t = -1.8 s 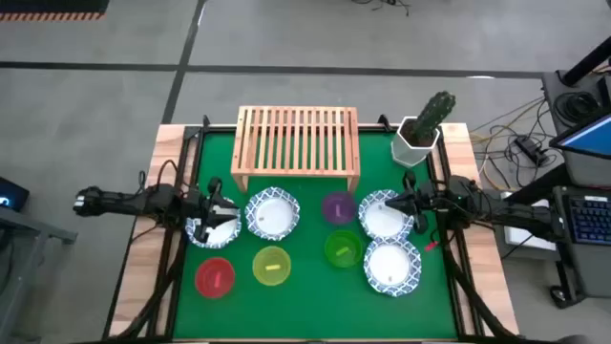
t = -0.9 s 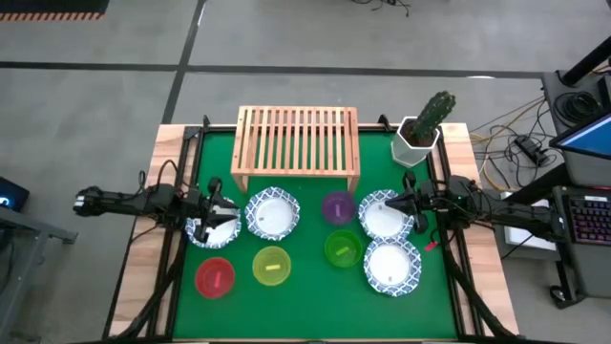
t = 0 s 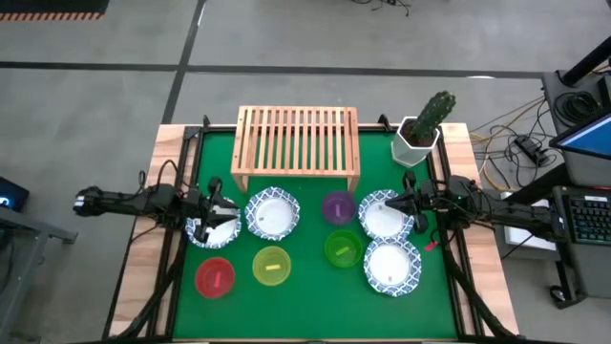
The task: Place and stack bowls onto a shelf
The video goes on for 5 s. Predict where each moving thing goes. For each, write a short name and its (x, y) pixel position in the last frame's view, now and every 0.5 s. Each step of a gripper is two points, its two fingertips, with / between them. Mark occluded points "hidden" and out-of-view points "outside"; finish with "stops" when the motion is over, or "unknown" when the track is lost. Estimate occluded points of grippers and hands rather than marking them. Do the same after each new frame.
robot's left gripper: (238, 209)/(236, 216) (239, 209)/(236, 216) (238, 209)/(236, 216) (239, 209)/(236, 216) (238, 209)/(236, 216) (237, 206)/(235, 214) (213, 190)/(209, 198) (221, 173)/(218, 179) (272, 202)/(273, 206) (283, 234)/(284, 239) (288, 230)/(291, 244)
robot's right gripper: (383, 206)/(383, 206) (383, 206)/(383, 206) (383, 206)/(383, 206) (383, 206)/(383, 206) (382, 199)/(382, 199) (382, 194)/(382, 194) (387, 179)/(387, 179) (387, 168)/(387, 168) stops

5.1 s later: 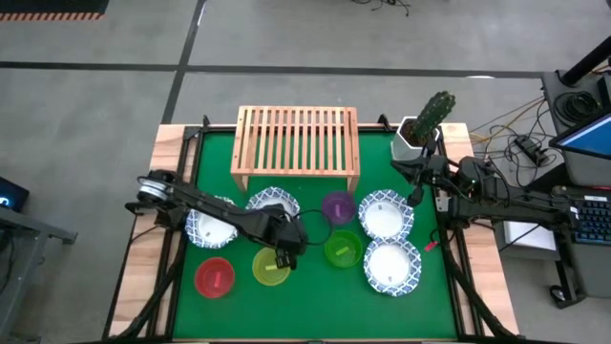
blue-patterned paper bowl: (272, 213) (272, 213) (279, 213) (295, 211) (304, 184) (289, 143) (271, 138) (267, 137) stops
robot's left gripper: (287, 231)/(290, 244) (288, 231)/(290, 238) (289, 235)/(289, 236) (292, 235)/(292, 235) (308, 217)/(308, 217) (287, 164)/(287, 164) (271, 159)/(271, 159) (271, 153)/(273, 160) (272, 154)/(275, 166) (258, 167)/(262, 178) (239, 161)/(244, 172)
robot's right gripper: (383, 166)/(383, 166) (383, 166)/(383, 166) (383, 166)/(383, 166) (383, 166)/(383, 166) (383, 167)/(383, 167) (383, 167)/(383, 167) (382, 167)/(383, 167) (382, 167)/(382, 167) (374, 176)/(374, 176) (361, 171)/(361, 171) (361, 168)/(361, 168)

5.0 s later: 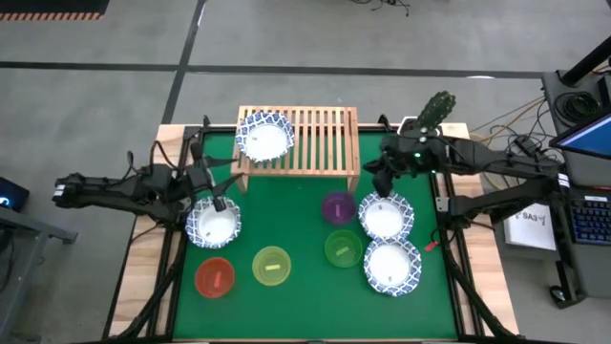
green plastic bowl: (344, 248) (344, 248) (344, 248) (344, 248) (344, 248) (344, 248) (344, 248) (344, 248) (344, 248) (344, 248) (327, 247)
robot's right gripper: (361, 168)/(361, 168) (358, 180)/(358, 180) (353, 206)/(353, 206) (349, 245)/(349, 245) (341, 258)/(341, 257) (336, 257)/(340, 250) (331, 266)/(335, 258) (331, 266)/(334, 257) (333, 272)/(335, 264) (332, 267)/(332, 267) (318, 268)/(318, 268)

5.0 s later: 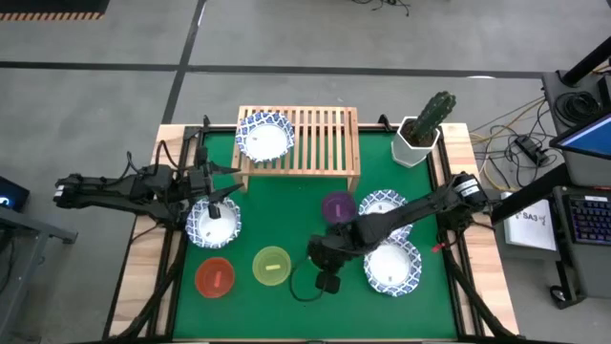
green plastic bowl: (327, 247) (298, 238) (325, 169) hidden hidden hidden (322, 127) stops
robot's right gripper: (318, 268)/(318, 268) (296, 256)/(296, 256) (318, 191)/(318, 191) (313, 149)/(313, 149) (315, 144)/(315, 143) (314, 141)/(316, 135) (304, 177)/(306, 171) (312, 225)/(314, 218) (330, 242)/(330, 236) (332, 230)/(332, 224) (333, 231)/(334, 225)

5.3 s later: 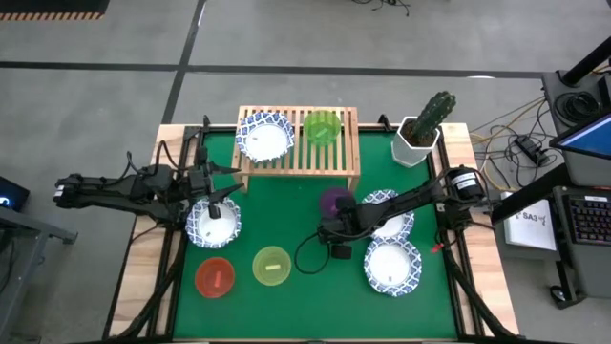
purple plastic bowl: (336, 204) (336, 204) (336, 204) (334, 206) (320, 194) (301, 170) (318, 130) (325, 117) (323, 124) stops
robot's right gripper: (333, 230)/(333, 228) (321, 231)/(321, 228) (328, 222)/(329, 213) (330, 221)/(330, 220) (307, 232)/(307, 232) (300, 190)/(300, 189) (317, 136)/(317, 136) (318, 134)/(319, 132) (319, 133)/(320, 128) (314, 152)/(314, 147) (308, 197)/(307, 192)

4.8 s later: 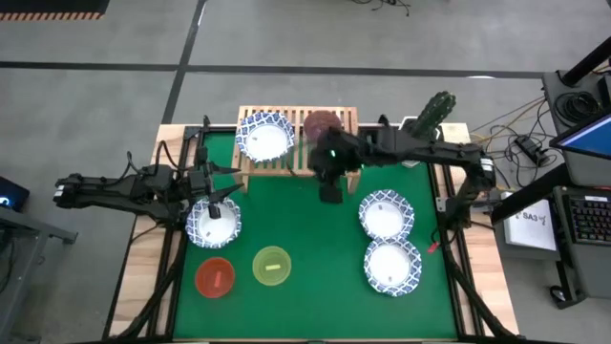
blue-patterned paper bowl: (213, 222) (213, 222) (213, 222) (213, 222) (213, 222) (213, 222) (213, 222) (221, 219) (241, 212) (252, 184) (257, 141)
robot's left gripper: (242, 171)/(244, 183) (241, 170)/(243, 181) (250, 181)/(250, 191) (263, 208)/(263, 214) (232, 228)/(238, 234) (233, 231)/(242, 240) (234, 232)/(240, 238) (236, 236)/(236, 237) (229, 238)/(229, 238) (260, 182)/(260, 182) (257, 137)/(257, 137)
robot's right gripper: (311, 176)/(311, 171) (316, 213)/(316, 209) (352, 198)/(351, 194) (364, 197)/(363, 192) stops

